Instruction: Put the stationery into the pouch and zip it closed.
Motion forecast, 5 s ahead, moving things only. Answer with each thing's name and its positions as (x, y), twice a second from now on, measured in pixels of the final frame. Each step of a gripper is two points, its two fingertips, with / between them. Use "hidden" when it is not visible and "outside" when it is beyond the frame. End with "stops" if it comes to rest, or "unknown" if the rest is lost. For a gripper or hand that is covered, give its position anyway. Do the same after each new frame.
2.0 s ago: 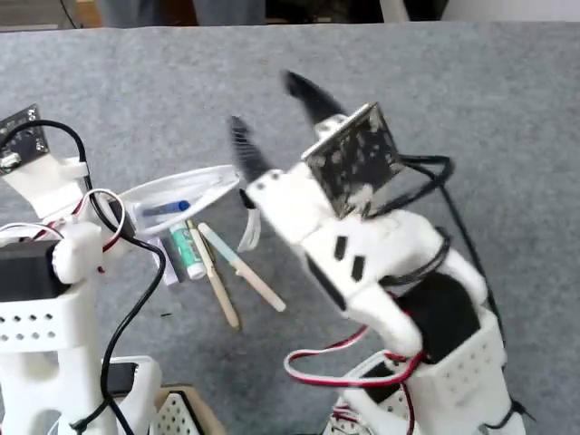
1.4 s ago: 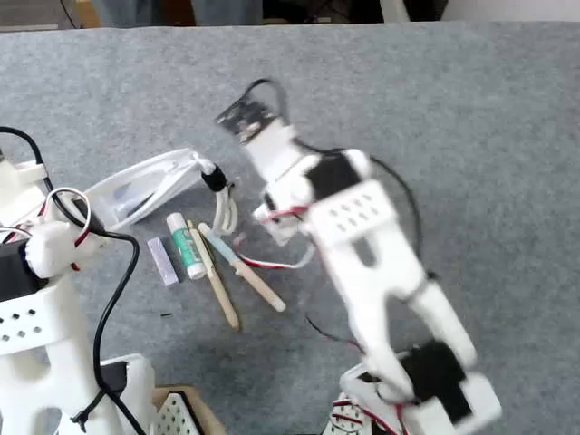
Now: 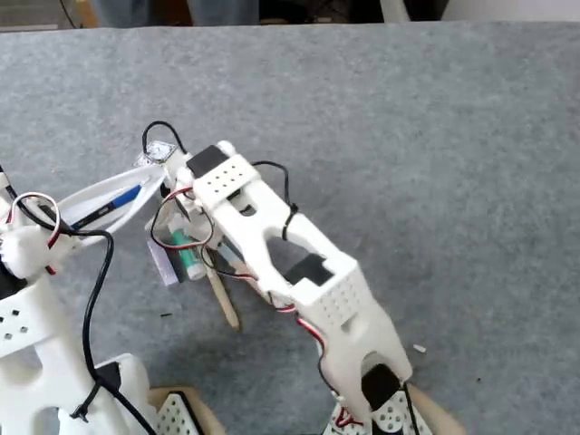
translucent white zipper pouch: (111, 204) (108, 201) (105, 198) (106, 195) (106, 194) (106, 194) (106, 194) (98, 188) (90, 182) stops
blue and black pen: (106, 208) (103, 207) (101, 207) (104, 201) (104, 199) (104, 199) (104, 199) (95, 199) (87, 198) stops
green and white glue stick: (186, 247) (185, 247) (185, 247) (184, 247) (184, 247) (184, 247) (184, 247) (183, 247) (182, 248) (180, 249) (175, 252)
right gripper: (212, 251)/(243, 228) (213, 247)/(241, 227) (215, 244)/(238, 225) (213, 235)/(238, 219) (219, 186)/(249, 168) (226, 167)/(258, 149) (217, 240)/(250, 219) (217, 266)/(246, 246) (218, 273)/(243, 255) (218, 274)/(239, 256) (223, 276)/(240, 261)

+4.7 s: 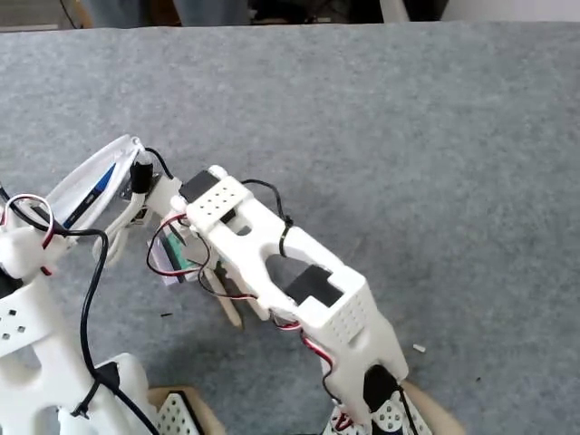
translucent white zipper pouch: (92, 185) (93, 187) (100, 193) (134, 198) (169, 202) (189, 207) (194, 213) stops
blue and black pen: (90, 197) (92, 197) (96, 200) (131, 203) (166, 205) (187, 208) (189, 214) (189, 214) (189, 214) (189, 214) hidden
pastel blue and peach highlighter: (233, 271) (237, 268) (269, 247) hidden hidden (279, 118) (229, 137) (203, 166) (180, 167) (185, 202) (196, 213)
green and white glue stick: (179, 249) (172, 254) (172, 254) (173, 254) (174, 255) (176, 258) (178, 262) stops
left gripper: (59, 236)/(65, 229) (60, 236)/(66, 229) (61, 236)/(67, 229) (90, 238)/(96, 233) (119, 241)/(125, 236) (137, 243)/(143, 239) stops
right gripper: (218, 273)/(237, 256) (226, 278)/(241, 264) (246, 240)/(259, 228) (269, 202)/(284, 190) (292, 163)/(308, 151) (271, 121)/(292, 104) (215, 130)/(243, 111) (188, 162)/(212, 146) (163, 167)/(183, 147) (160, 163)/(191, 123) (170, 166)/(203, 117)

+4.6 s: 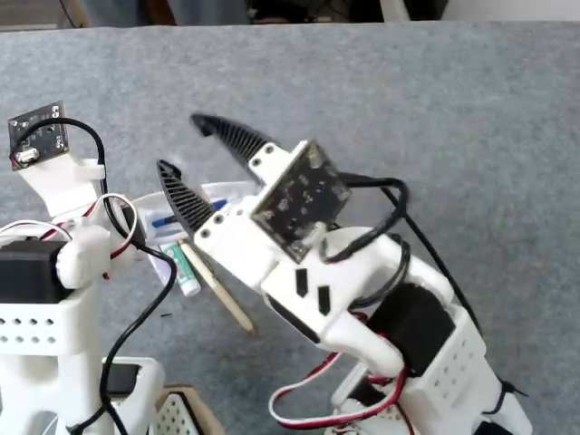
translucent white zipper pouch: (195, 212) (195, 212) (140, 194) (90, 195) (49, 198) (23, 199) (18, 190) stops
blue and black pen: (189, 214) hidden hidden hidden hidden hidden hidden (11, 190) stops
pastel blue and peach highlighter: (188, 211) (198, 214) (143, 202) (93, 205) (51, 207) (21, 209) (15, 204) (9, 201) stops
purple rectangular lead case: (160, 263) (160, 263) (160, 263) (160, 263) (160, 263) (160, 263) hidden hidden hidden (172, 258) (177, 256)
green and white glue stick: (179, 263) (179, 263) (179, 263) (179, 263) (179, 263) (179, 263) hidden (179, 261) (180, 262) (196, 251) (207, 249)
beige pen: (216, 285) (216, 285) (216, 285) (216, 285) (216, 285) hidden (216, 285) (216, 285) (216, 285) (223, 283) (228, 282)
left gripper: (140, 246)/(146, 241) (140, 246)/(146, 241) (95, 234)/(101, 228) (49, 240)/(55, 234) (18, 245)/(24, 238) outside outside outside outside outside outside
right gripper: (160, 162)/(194, 117) (172, 167)/(206, 117) (267, 209)/(308, 172) (258, 245)/(294, 213) (194, 267)/(222, 236) (163, 274)/(190, 241) (159, 272)/(185, 240) (158, 276)/(182, 245) (159, 276)/(182, 248) (160, 268)/(189, 243) (164, 266)/(194, 240)

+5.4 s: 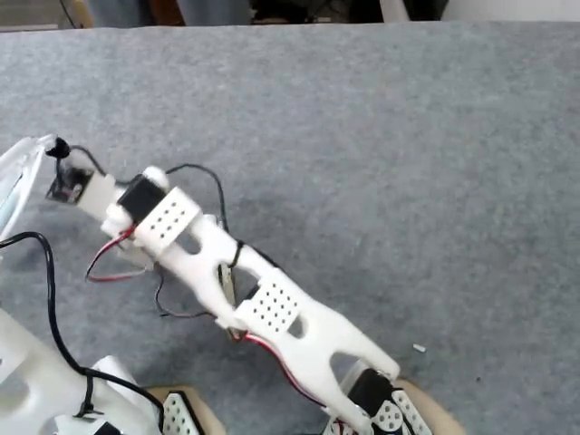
translucent white zipper pouch: (14, 188) (15, 189) (16, 190) (15, 189) (15, 189) (60, 204) (98, 197) (152, 215) stops
blue and black pen: (11, 190) (12, 191) (13, 192) (14, 193) (14, 193) hidden hidden (164, 208) hidden hidden hidden
pastel blue and peach highlighter: (9, 201) (10, 203) (11, 205) (12, 207) (12, 207) (63, 215) (101, 210) (153, 218) stops
purple rectangular lead case: hidden hidden hidden (166, 247) hidden (184, 118) (218, 120) (206, 154) (142, 167) (142, 183) (154, 187)
left gripper: outside outside outside outside outside (22, 249)/(27, 243) (55, 245)/(62, 238) (108, 253)/(114, 247) stops
right gripper: (154, 264)/(185, 236) (159, 268)/(185, 245) (163, 273)/(184, 254) (159, 256)/(175, 242) (172, 196)/(188, 181) (179, 130)/(196, 114) (203, 133)/(227, 110) (189, 165)/(215, 143) (127, 178)/(152, 155) (127, 194)/(151, 172) (138, 196)/(162, 175)

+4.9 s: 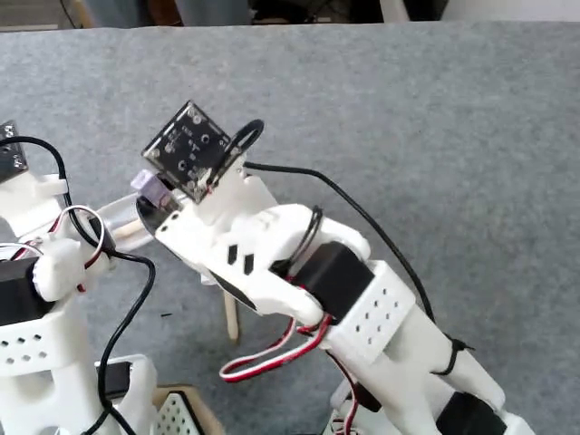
translucent white zipper pouch: (154, 215) (153, 215) (152, 215) (149, 214) (147, 214) (147, 214) (146, 214) (142, 214) (138, 214) stops
purple rectangular lead case: (156, 191) (146, 172) (139, 161) (142, 167) (145, 171) (146, 171) (148, 170) (135, 177) (123, 183) (114, 195) (109, 210)
left gripper: (109, 253)/(115, 247) (107, 253)/(113, 247) (106, 253)/(112, 247) (104, 252)/(110, 247) (102, 252)/(109, 247) (102, 252)/(109, 247) (102, 252)/(108, 247) (98, 252)/(105, 247) (95, 252)/(101, 247) stops
right gripper: (140, 199)/(164, 179) (130, 180)/(154, 159) (124, 169)/(148, 147) (127, 175)/(151, 154) (130, 180)/(153, 159) (130, 180)/(155, 157) (132, 177)/(161, 150) (126, 178)/(160, 147) (119, 179)/(159, 144) (127, 188)/(169, 150) (143, 204)/(185, 163)

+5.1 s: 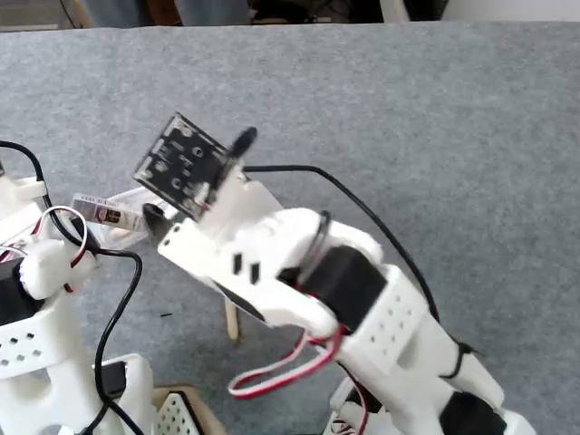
translucent white zipper pouch: (137, 214) (132, 213) (130, 213) (124, 211) (121, 209) (120, 205) (130, 195) (122, 190) (118, 191) stops
pastel blue and peach highlighter: (146, 221) hidden hidden hidden hidden (127, 217) hidden hidden hidden hidden hidden
purple rectangular lead case: (108, 213) (103, 212) (100, 212) (96, 210) (93, 209) (93, 208) (100, 192) (89, 184) (84, 184) stops
left gripper: (93, 252)/(100, 247) (90, 252)/(97, 247) (89, 252)/(95, 247) (86, 251)/(92, 246) (84, 250)/(90, 245) (82, 247)/(88, 242) (84, 227)/(90, 221) (76, 218)/(82, 212) (71, 216)/(78, 211) (68, 215)/(75, 210) (66, 215)/(72, 209)
right gripper: (147, 207)/(188, 166) (136, 223)/(175, 177) (122, 229)/(159, 178) (115, 223)/(150, 162) (121, 220)/(152, 153) (135, 211)/(164, 145) (181, 179)/(218, 135) (173, 184)/(210, 139) (170, 184)/(208, 139) (174, 180)/(211, 137) (177, 178)/(214, 136)

